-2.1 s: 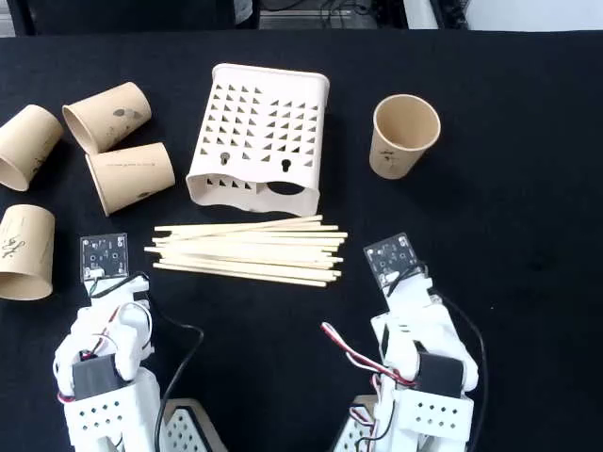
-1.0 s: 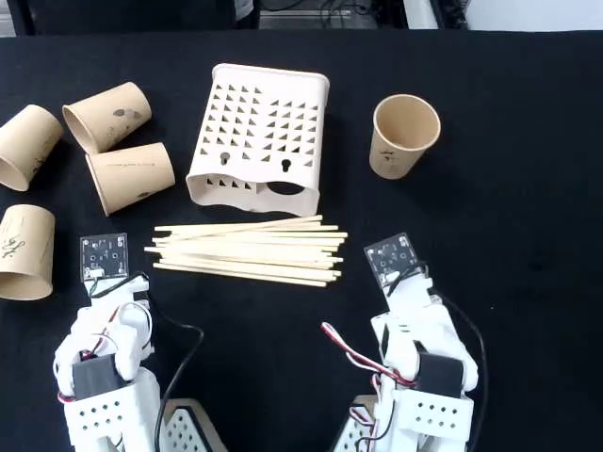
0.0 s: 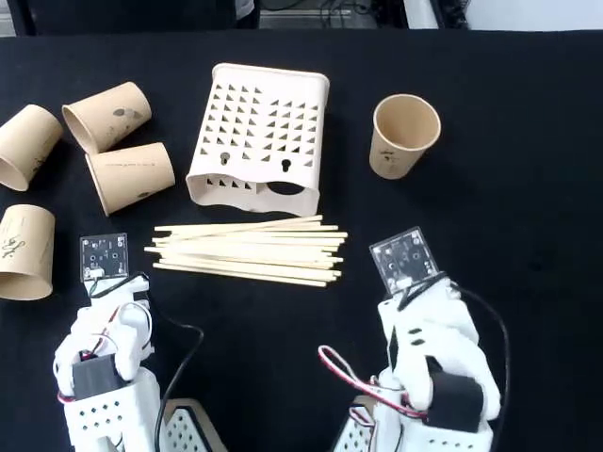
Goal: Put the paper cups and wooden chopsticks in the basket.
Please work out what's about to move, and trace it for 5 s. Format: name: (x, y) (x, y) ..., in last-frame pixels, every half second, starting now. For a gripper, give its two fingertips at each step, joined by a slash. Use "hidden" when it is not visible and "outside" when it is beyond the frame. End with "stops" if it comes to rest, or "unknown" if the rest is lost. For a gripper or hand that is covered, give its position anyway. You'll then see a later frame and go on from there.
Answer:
beige perforated plastic basket: (260, 139) (260, 139) (260, 139) (260, 139) (260, 139) (260, 139) (260, 139) (260, 139) (260, 139) (250, 126) (249, 127)
wooden chopstick: (238, 229) (238, 229) (238, 229) (238, 229) (238, 229) (238, 229) (238, 229) (238, 229) (238, 229) (236, 216) (235, 214)
right gripper: (401, 282)/(411, 280) (402, 270)/(411, 266) (402, 257)/(412, 253) (379, 237)/(391, 228) (349, 216)/(365, 199) (330, 206)/(348, 180) (319, 201)/(337, 168) (309, 201)/(327, 167) (303, 205)/(318, 183) (287, 190)/(305, 169) (288, 181)/(307, 154)

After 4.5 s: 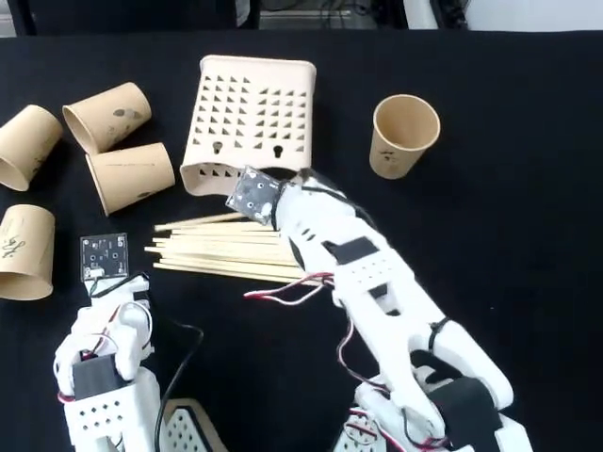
beige perforated plastic basket: (250, 126) (249, 127) (249, 127) (244, 130) (239, 140) (253, 157) (259, 156) (254, 140) (249, 131) (246, 127) (242, 134)
right gripper: (287, 190)/(305, 169) (288, 181)/(307, 154) (288, 171)/(308, 140) (288, 154)/(302, 131) (288, 139)/(295, 130) (302, 134)/(311, 126) (312, 124)/(321, 118) (313, 112)/(322, 107) (314, 108)/(323, 104) (314, 110)/(323, 107) (310, 116)/(320, 114)

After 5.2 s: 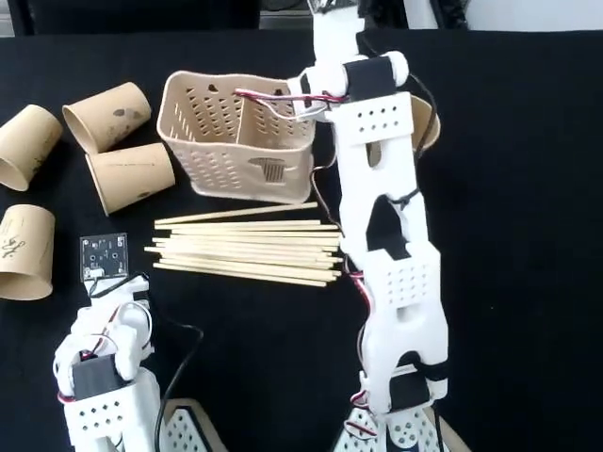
brown paper cup: (403, 136) (403, 136) (403, 136) (403, 136) (403, 136) (403, 136) (403, 136) (406, 135) (414, 131) (419, 76) (359, 52)
right gripper: (308, 118)/(318, 117) (304, 111)/(325, 109) (309, 95)/(338, 90) (349, 110)/(378, 101) (389, 126)/(417, 112) (412, 137)/(441, 119) (409, 143)/(438, 125) (411, 145)/(432, 132) (421, 136)/(429, 129) (431, 85)/(440, 78) (372, 65)/(381, 57)

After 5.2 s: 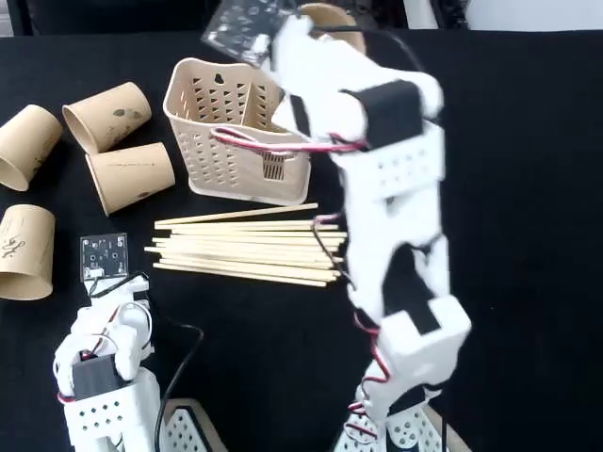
brown paper cup: (317, 58) (298, 77) (291, 88) (287, 95) (280, 109) stops
left gripper: (129, 296)/(120, 297) (129, 296)/(120, 297) (129, 296)/(120, 297) (129, 296)/(120, 297) (129, 296)/(120, 297) (129, 296)/(120, 297) (129, 296)/(120, 297) (129, 296)/(120, 297) (118, 296)/(109, 298) (68, 293)/(56, 298) (43, 273)/(22, 284)
right gripper: (329, 73)/(337, 64) (310, 89)/(318, 80) (303, 99)/(313, 90) (297, 103)/(314, 89) (289, 104)/(321, 82) (295, 107)/(326, 86) (298, 101)/(331, 79) (317, 106)/(352, 82) (355, 166)/(388, 140) (360, 271)/(385, 250) (362, 285)/(385, 266)

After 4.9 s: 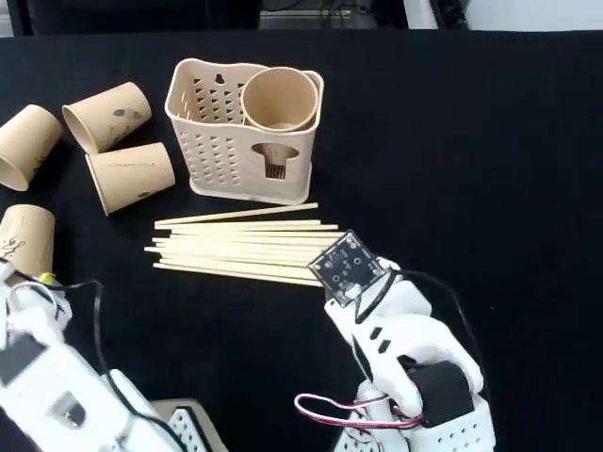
brown paper cup: (24, 252) (10, 246) (2, 243) (2, 243) (2, 243) (2, 243) (2, 243) (2, 243) hidden hidden (30, 149)
left gripper: (45, 274)/(24, 284) (33, 270)/(11, 284) (23, 269)/(2, 285) (11, 271)/(1, 289) (3, 274)/(0, 296) (2, 273)/(0, 295) (2, 267)/(0, 287) (3, 241)/(0, 264) (2, 268)/(0, 272) (17, 228)/(8, 231) (52, 183)/(38, 185)

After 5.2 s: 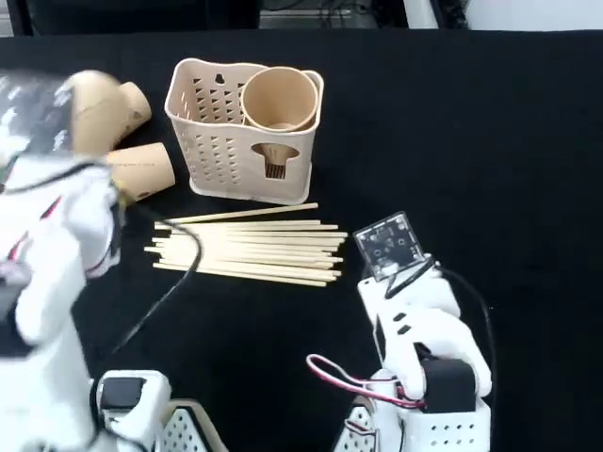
brown paper cup: (81, 122) (190, 72) (244, 70) (252, 79) (259, 85) stops
left gripper: (98, 160)/(85, 158) (189, 108)/(180, 101) (237, 107)/(231, 98) (249, 118)/(240, 105) (268, 112)/(238, 92) (205, 69)/(157, 65) (104, 101)/(56, 107) (111, 235)/(80, 238) (126, 270)/(106, 274) stops
right gripper: (390, 270)/(415, 260) (393, 269)/(418, 259) (394, 269)/(418, 259) (394, 269)/(418, 259) (394, 269)/(418, 259) (401, 263)/(427, 250) (393, 222)/(418, 200) (350, 146)/(359, 108) (257, 154)/(255, 114) (233, 145)/(228, 106) (237, 137)/(232, 99)

